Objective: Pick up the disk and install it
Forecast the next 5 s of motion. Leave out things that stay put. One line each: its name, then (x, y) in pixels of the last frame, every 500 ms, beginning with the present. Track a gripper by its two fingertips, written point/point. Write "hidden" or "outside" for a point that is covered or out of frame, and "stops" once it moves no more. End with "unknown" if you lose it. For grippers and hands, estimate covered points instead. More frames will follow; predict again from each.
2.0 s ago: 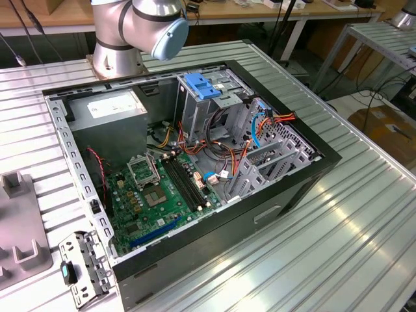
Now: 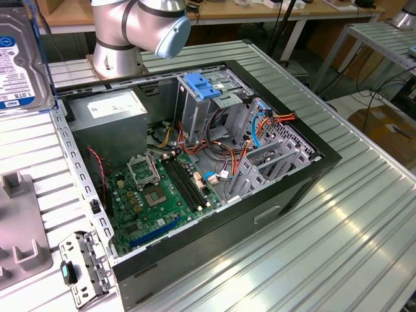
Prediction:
hard disk in blue caddy: (10, 57) (24, 59) (32, 61) (37, 64) (40, 66) (54, 66) (72, 65) (89, 64) (107, 63) (118, 64) (128, 64)
gripper: outside outside outside outside outside (4, 47)/(7, 60) (23, 46)/(27, 58) (48, 44)/(53, 55) (80, 41)/(86, 52) (99, 39)/(105, 49) (110, 39)/(117, 49)

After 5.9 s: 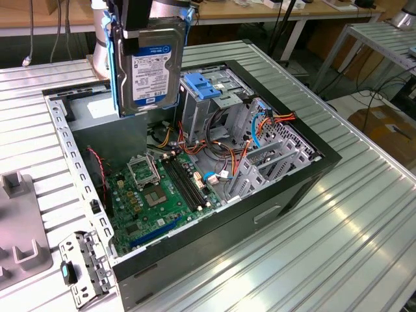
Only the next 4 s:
hard disk in blue caddy: (148, 65) (155, 64) (156, 64) (157, 64) (157, 64) (158, 64) (159, 64) stops
gripper: (124, 44)/(131, 54) (133, 44)/(140, 54) (133, 44)/(141, 54) (134, 44)/(142, 54) (135, 44)/(142, 54) (136, 44)/(143, 54) (137, 44)/(144, 54) (137, 44)/(145, 54) (139, 46)/(147, 56)

